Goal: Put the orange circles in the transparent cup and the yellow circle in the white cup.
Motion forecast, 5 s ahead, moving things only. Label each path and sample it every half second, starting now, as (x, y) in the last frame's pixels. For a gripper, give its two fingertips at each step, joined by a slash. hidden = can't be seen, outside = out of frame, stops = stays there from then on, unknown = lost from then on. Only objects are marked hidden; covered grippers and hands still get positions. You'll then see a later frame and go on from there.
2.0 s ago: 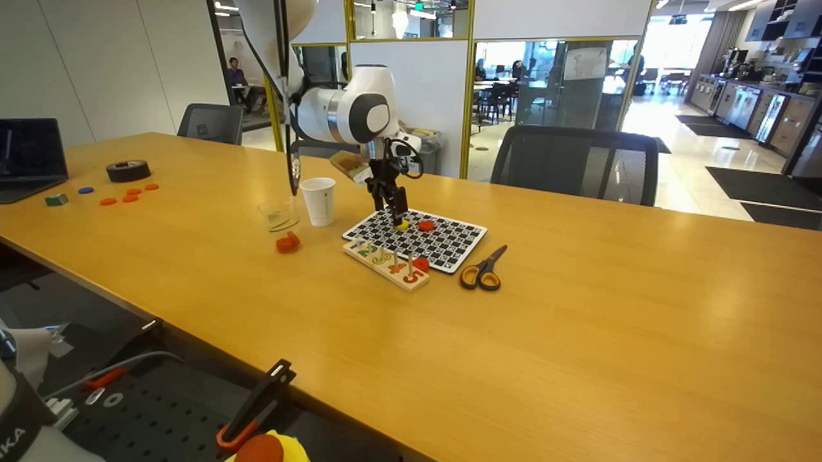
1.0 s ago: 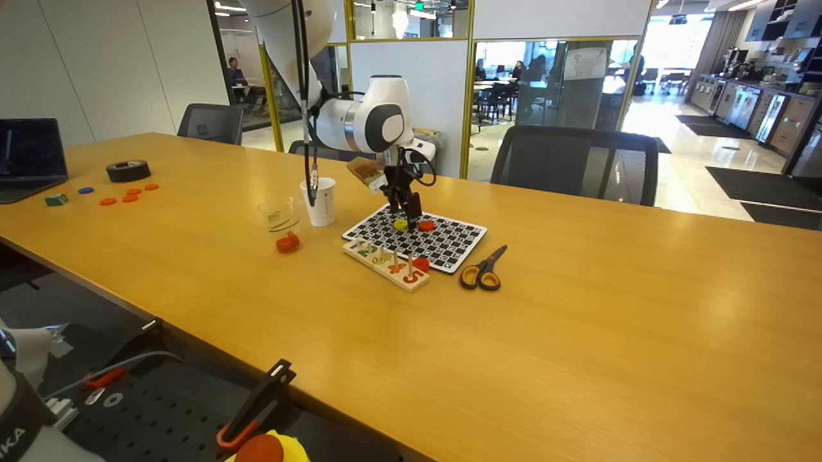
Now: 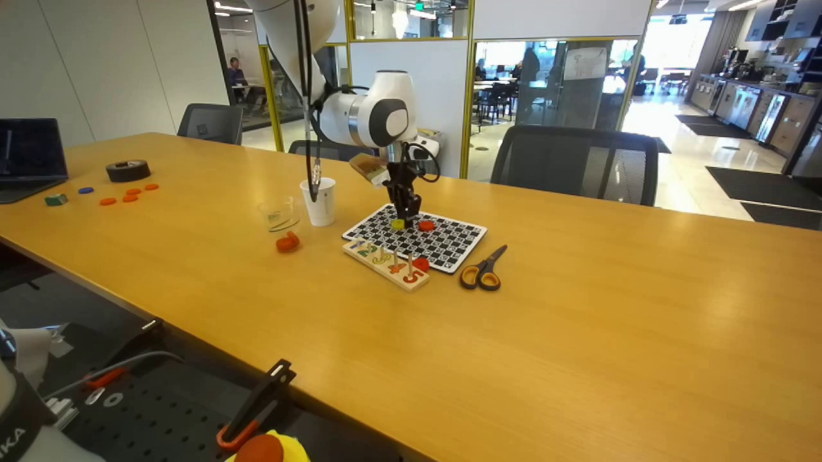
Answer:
yellow circle: (398, 223) (381, 200) (347, 176) (323, 173) (319, 180) hidden hidden hidden hidden hidden hidden
gripper: (409, 226)/(403, 221) (394, 201)/(387, 196) (353, 174)/(345, 170) (332, 175)/(323, 171) (330, 180)/(321, 176) (334, 183)/(316, 176) (354, 178)/(331, 168) (392, 186)/(370, 175) (411, 211)/(391, 199) (420, 224)/(401, 211) (435, 228)/(414, 214)

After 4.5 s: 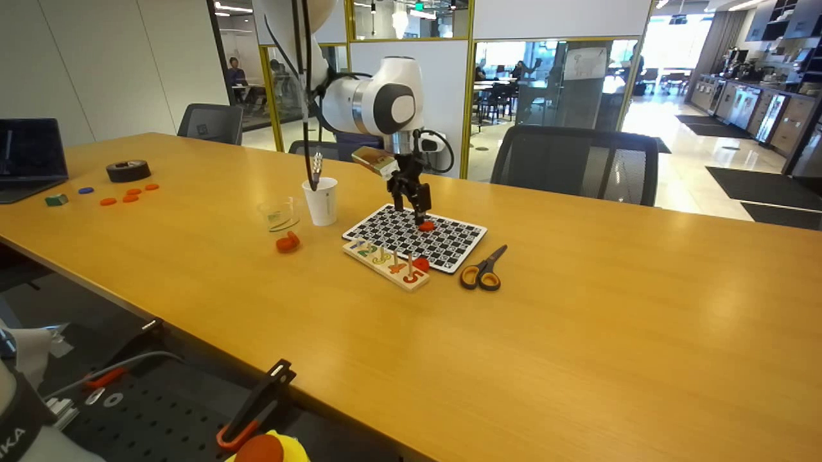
orange circle: (426, 226) (426, 226) (426, 226) (426, 226) (426, 226) (425, 226) (393, 210) (358, 194) (324, 177) (309, 186) (293, 195)
gripper: (420, 224)/(401, 211) (434, 228)/(413, 214) (439, 230)/(418, 217) (439, 231)/(418, 218) (438, 232)/(417, 218) (436, 232)/(420, 221) (428, 228)/(418, 222) (393, 204)/(382, 198) (334, 181)/(320, 176) (294, 188)/(277, 184) (286, 202)/(269, 198)

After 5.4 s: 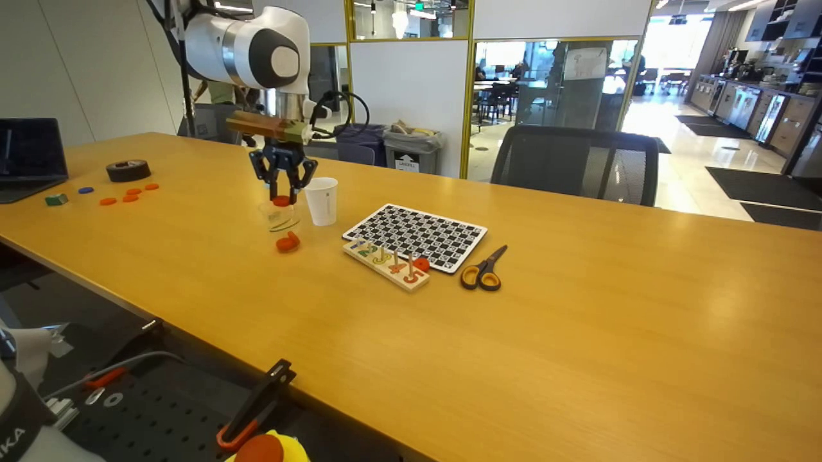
orange circle: (281, 201) (282, 222) (283, 240) stops
gripper: (293, 203)/(276, 200) (315, 197)/(282, 191) (360, 180)/(328, 174) (411, 204)/(382, 196) (424, 246)/(398, 230) (426, 264)/(400, 243) (433, 265)/(407, 244) (435, 269)/(409, 248) stops

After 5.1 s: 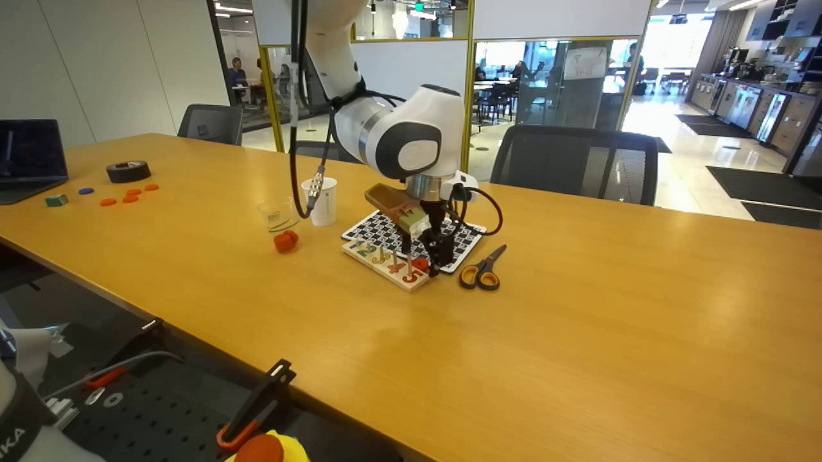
orange circle: (421, 264) (421, 264) (421, 264) (421, 264) (416, 256) (410, 245) (384, 227) (329, 197) (295, 192) (278, 193) (285, 226)
gripper: (433, 275)/(407, 253) (433, 277)/(407, 255) (433, 278)/(407, 255) (432, 278)/(407, 256) (424, 269)/(412, 260) (422, 264)/(410, 255) (400, 227)/(387, 219) (338, 199)/(323, 194) (304, 193)/(287, 188) (288, 197)/(271, 193) (288, 202)/(269, 197)

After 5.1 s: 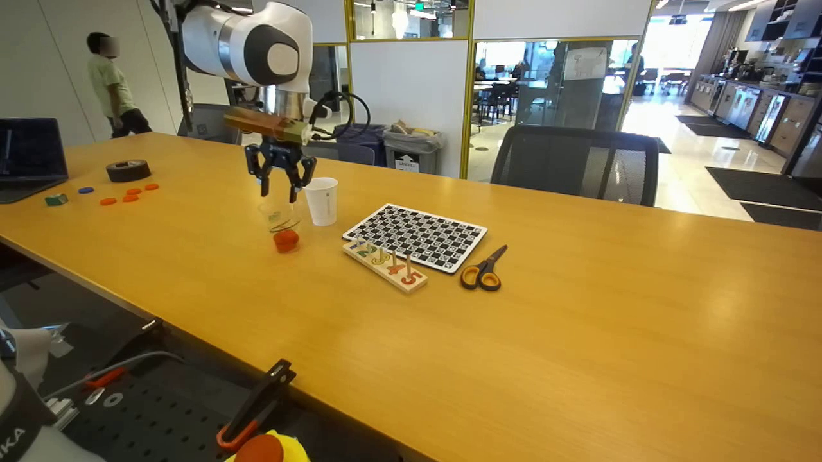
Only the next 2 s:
gripper: (293, 202)/(267, 196) (304, 187)/(263, 179) (285, 154)/(241, 150) (240, 130)/(189, 127) (174, 92)/(116, 90)

